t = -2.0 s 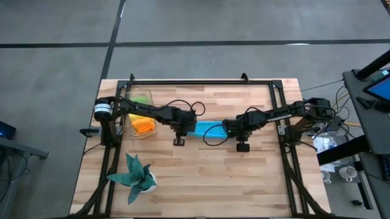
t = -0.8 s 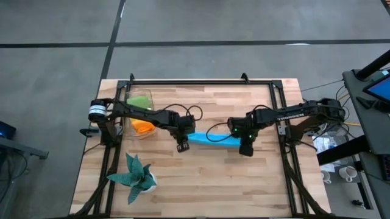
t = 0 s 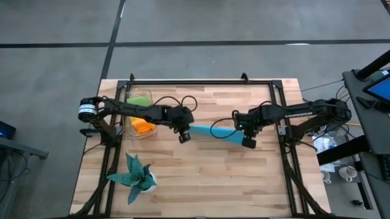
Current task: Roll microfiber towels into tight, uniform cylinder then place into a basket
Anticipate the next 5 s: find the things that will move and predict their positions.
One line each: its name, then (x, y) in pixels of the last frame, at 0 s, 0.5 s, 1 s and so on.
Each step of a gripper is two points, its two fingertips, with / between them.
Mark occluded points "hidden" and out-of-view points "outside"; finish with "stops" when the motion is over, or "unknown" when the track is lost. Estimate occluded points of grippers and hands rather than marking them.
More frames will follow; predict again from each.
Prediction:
blue microfiber towel: (216, 133) (215, 124) (212, 132) (209, 143) (209, 143) (210, 141) (215, 126) (215, 109) (216, 108) (218, 126) (219, 150)
robot's left gripper: (190, 128)/(190, 129) (190, 113)/(190, 113) (187, 131)/(187, 131) (187, 149)/(187, 149) (187, 148)/(187, 148) (187, 148)/(187, 148) (195, 132)/(195, 132) (192, 87)/(192, 87) (192, 109)/(192, 109) (194, 109)/(194, 109) (189, 135)/(189, 135)
robot's right gripper: (246, 136)/(246, 136) (248, 119)/(248, 119) (244, 140)/(244, 140) (243, 153)/(243, 153) (240, 152)/(240, 152) (238, 142)/(238, 142) (244, 128)/(244, 128) (252, 97)/(252, 97) (250, 110)/(250, 110) (249, 115)/(249, 115) (251, 150)/(251, 150)

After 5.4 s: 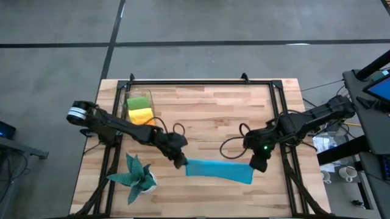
blue microfiber towel: (219, 170) (219, 167) (219, 163) (220, 160) (220, 160) (221, 159) (221, 156) (221, 153) (222, 150) (222, 147) (222, 147)
robot's left gripper: (186, 163)/(186, 163) (192, 160)/(192, 160) (193, 154)/(193, 154) (193, 148)/(195, 151) (194, 136)/(194, 142) (206, 148)/(206, 149) (209, 149)/(209, 149) (208, 155)/(208, 155) (208, 149)/(208, 149) (210, 145)/(210, 145) (213, 144)/(213, 144)
robot's right gripper: (255, 168)/(255, 168) (257, 170)/(257, 170) (251, 161)/(251, 160) (249, 156)/(251, 151) (244, 145)/(246, 138) (242, 162)/(243, 156) (239, 164)/(239, 164) (236, 170)/(236, 170) (239, 157)/(239, 157) (234, 150)/(234, 150) (235, 130)/(235, 130)

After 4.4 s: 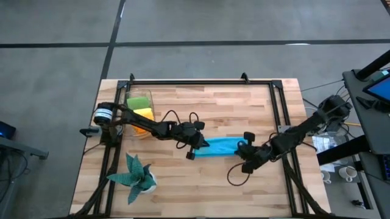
robot's left gripper: (209, 146)/(209, 146) (212, 145)/(212, 145) (209, 141)/(209, 141) (210, 137)/(210, 137) (210, 137)/(210, 137) (210, 136)/(210, 136) (210, 136)/(210, 136) (211, 135)/(211, 135) (211, 137)/(211, 137) (211, 140)/(211, 140) (210, 141)/(210, 141)
robot's right gripper: (235, 153)/(235, 153) (236, 130)/(236, 130) (233, 130)/(233, 130) (233, 128)/(233, 128) (233, 128)/(233, 128) (233, 128)/(233, 128) (233, 128)/(233, 128) (233, 128)/(233, 128) (233, 130)/(233, 130) (254, 144)/(259, 142) (246, 147)/(253, 145)

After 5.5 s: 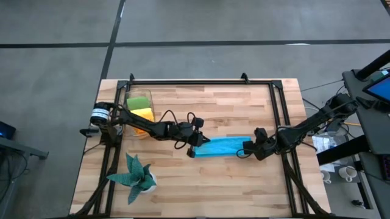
blue microfiber towel: (222, 147) (222, 147) (222, 147) (219, 147) (215, 147) (213, 147) (211, 147) stops
robot's left gripper: (210, 140)/(210, 140) (219, 144)/(219, 144) (230, 147)/(230, 147) (230, 147)/(230, 147) (229, 148)/(229, 148) (229, 146)/(229, 146) (225, 141)/(225, 141) (213, 144)/(213, 144) (214, 144)/(214, 144) (215, 135)/(215, 135) (222, 137)/(222, 137)
robot's right gripper: (245, 147)/(250, 146) (249, 145)/(249, 145) (248, 145)/(248, 145) (242, 143)/(242, 143) (233, 143)/(233, 143) (228, 144)/(228, 144) (227, 144)/(227, 144) (225, 145)/(225, 145) (221, 143)/(221, 143) (219, 145)/(221, 144) (217, 146)/(221, 143)

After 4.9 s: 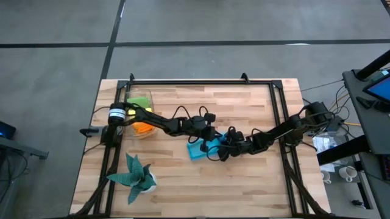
robot's left gripper: (222, 135)/(222, 135) (222, 140)/(222, 140) (224, 135)/(224, 135) (221, 136)/(221, 136) (220, 135)/(220, 135) (220, 135)/(220, 135) (220, 135)/(220, 135) (221, 125)/(221, 125) (221, 139)/(221, 140) (218, 127)/(218, 127) (218, 125)/(218, 125)
robot's right gripper: (217, 146)/(220, 143) (217, 146)/(221, 143) (217, 146)/(221, 143) (217, 146)/(221, 143) (224, 143)/(227, 139) (225, 141)/(228, 138) (223, 147)/(223, 147) stops

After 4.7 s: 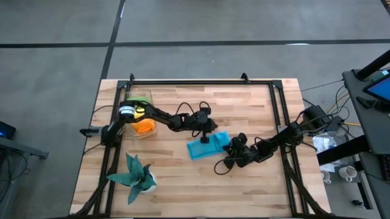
robot's left gripper: (218, 126)/(218, 126) (218, 127)/(218, 127) (218, 130)/(218, 130) (220, 136)/(220, 136) (218, 132)/(218, 132) (219, 137)/(219, 137) (221, 140)/(221, 140) (218, 137)/(218, 137) stops
robot's right gripper: (222, 148)/(222, 148) (222, 148)/(222, 148) (222, 148)/(222, 148) (222, 147)/(222, 147) (221, 147)/(221, 147) (221, 147)/(221, 147) (221, 147)/(221, 147) (221, 147)/(221, 147) (230, 139)/(234, 137) (226, 145)/(231, 144) (221, 148)/(226, 147)

